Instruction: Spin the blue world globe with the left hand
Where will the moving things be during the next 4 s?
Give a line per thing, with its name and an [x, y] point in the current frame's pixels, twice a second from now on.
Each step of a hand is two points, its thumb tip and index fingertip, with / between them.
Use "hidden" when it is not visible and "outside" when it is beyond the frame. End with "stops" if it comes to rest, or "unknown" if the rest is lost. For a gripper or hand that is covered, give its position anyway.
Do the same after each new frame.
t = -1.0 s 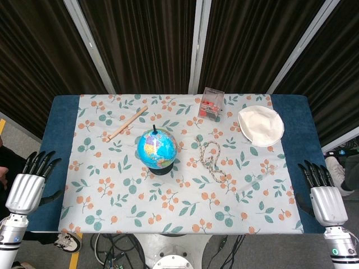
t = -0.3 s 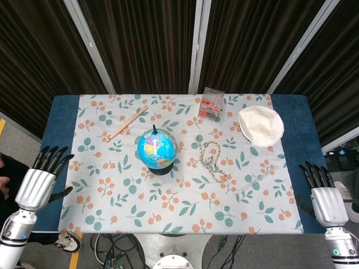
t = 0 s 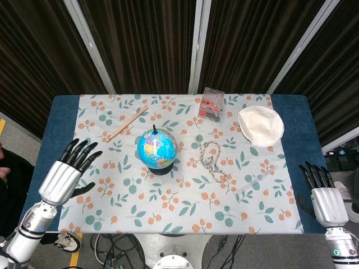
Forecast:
left robot hand: [95, 183]/[102, 152] [139, 188]/[157, 162] [151, 186]/[170, 160] [145, 183]/[162, 156] [135, 180]/[150, 152] [115, 176]/[126, 146] [138, 182]/[154, 154] [144, 182]/[160, 155] [136, 180]/[151, 152]

